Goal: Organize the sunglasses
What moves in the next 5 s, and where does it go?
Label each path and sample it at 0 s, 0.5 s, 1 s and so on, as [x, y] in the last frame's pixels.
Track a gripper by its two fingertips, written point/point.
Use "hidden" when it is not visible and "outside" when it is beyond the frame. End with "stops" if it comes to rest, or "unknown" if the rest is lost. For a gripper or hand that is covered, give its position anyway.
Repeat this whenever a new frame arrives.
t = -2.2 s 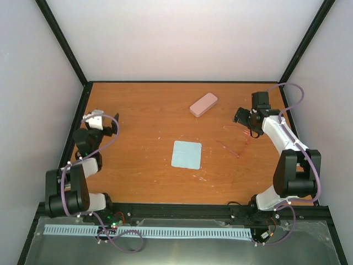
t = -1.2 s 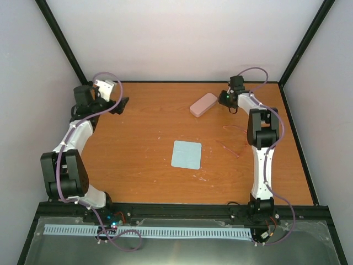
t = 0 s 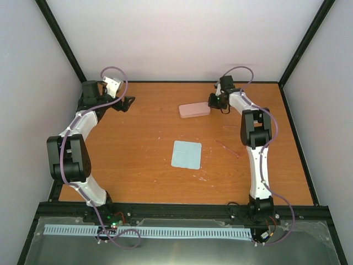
pink glasses case: [195, 110] [191, 111] [187, 112] [184, 113] [184, 113] [185, 113] [184, 116] [183, 119] stops
left gripper: [135, 98]/[134, 97] [136, 101]/[135, 100] [137, 104]/[136, 102] [137, 107]/[136, 105] [137, 108]/[136, 106] [139, 109]/[138, 107] [150, 114]/[149, 112] [160, 118]/[159, 116] stops
right gripper: [210, 108]/[208, 105] [203, 113]/[200, 108] [196, 118]/[191, 111] [189, 123]/[184, 114] [188, 124]/[181, 115] [188, 122]/[181, 113] [186, 121]/[180, 115] [185, 121]/[180, 116] [185, 125]/[179, 119] [184, 127]/[179, 122] [185, 128]/[180, 124]

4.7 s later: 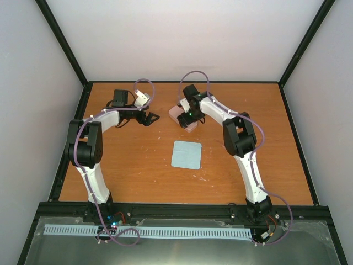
pink glasses case: [183, 119] [183, 119] [177, 120] [175, 120] [175, 120] [178, 120] [179, 122] [178, 125] [179, 125] [179, 122] [177, 118]
left gripper: [159, 118]/[159, 116] [160, 118]/[159, 116] [162, 119]/[161, 116] [164, 119]/[159, 113] [166, 119]/[159, 112] [167, 120]/[163, 115] [169, 121]/[166, 117] [170, 120]/[168, 117] [169, 118]/[168, 115] [170, 115]/[169, 113] [166, 113]/[166, 112]
right gripper: [184, 128]/[179, 123] [183, 128]/[180, 124] [175, 128]/[178, 125] [172, 127]/[177, 125] [172, 126]/[177, 124] [174, 124]/[180, 123] [175, 127]/[182, 125] [175, 127]/[183, 126] [175, 126]/[185, 126] [179, 120]/[189, 123] [179, 115]/[192, 121]

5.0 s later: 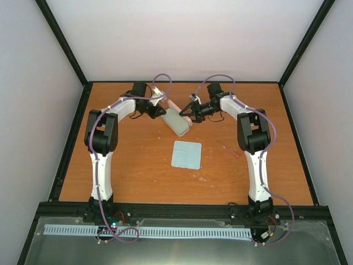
pink glasses case: [177, 118] [178, 118] [178, 118] [180, 117] [178, 111] [180, 112] [178, 115] stops
left gripper: [166, 113]/[165, 112] [166, 114]/[165, 112] [165, 115]/[164, 113] [165, 113]/[164, 112] [163, 112]/[163, 110] [166, 115]/[167, 113] [164, 123]/[165, 121] [164, 127]/[166, 125] [166, 129]/[168, 127] [167, 131]/[169, 129] [169, 133]/[170, 132]
right gripper: [179, 114]/[192, 121] [181, 114]/[193, 120] [186, 113]/[197, 118] [193, 116]/[201, 119] [199, 123]/[202, 125] [193, 122]/[195, 125] [191, 121]/[192, 124] [192, 126]/[193, 129] [193, 131]/[195, 134] [195, 137]/[196, 139] [196, 142]/[198, 145]

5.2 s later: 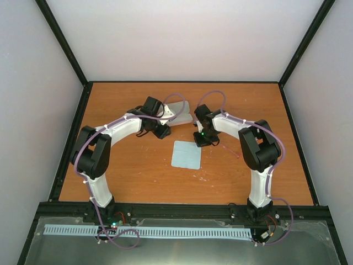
left gripper: [169, 134]/[171, 132] [171, 135]/[173, 133] [173, 136]/[175, 134] [175, 137]/[177, 134] [177, 138]/[179, 135] [177, 139]/[179, 136] [177, 139]/[179, 136] [177, 139]/[179, 135] [177, 139]/[179, 135] [176, 140]/[178, 137] [175, 141]/[176, 139]

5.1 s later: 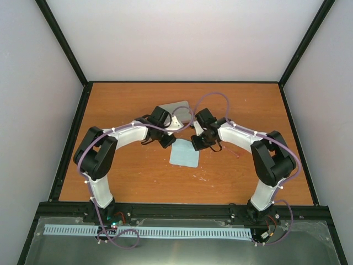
left gripper: [174, 141]/[176, 139] [172, 147]/[173, 145] [173, 155]/[174, 153] [173, 158]/[174, 156] [173, 157]/[174, 154] [173, 153]/[175, 151] [174, 156]/[175, 154] [174, 156]/[175, 155] [173, 156]/[174, 154] [172, 154]/[174, 152] [172, 144]/[174, 142]
right gripper: [195, 149]/[196, 151] [195, 155]/[197, 157] [195, 161]/[197, 163] [194, 162]/[197, 164] [193, 159]/[198, 163] [194, 160]/[198, 163] [194, 159]/[197, 161] [194, 159]/[197, 160] [194, 158]/[196, 160] [194, 157]/[195, 159] [191, 146]/[193, 148]

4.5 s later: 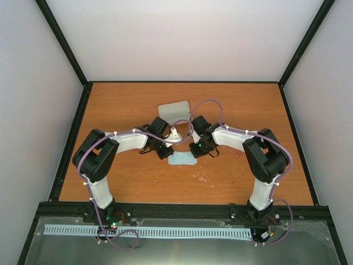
light blue cleaning cloth: [182, 158] [181, 147] [179, 136] [178, 126] [178, 121] stops
left gripper: [172, 154]/[174, 152] [172, 143]/[174, 142] [172, 134]/[173, 132] [169, 125]/[171, 123] [168, 119]/[169, 118] [168, 121]/[169, 119] stops
right gripper: [194, 157]/[195, 158] [191, 146]/[193, 147] [189, 135]/[190, 137] [188, 125]/[190, 127] [187, 120]/[189, 121] [185, 120]/[187, 121] stops

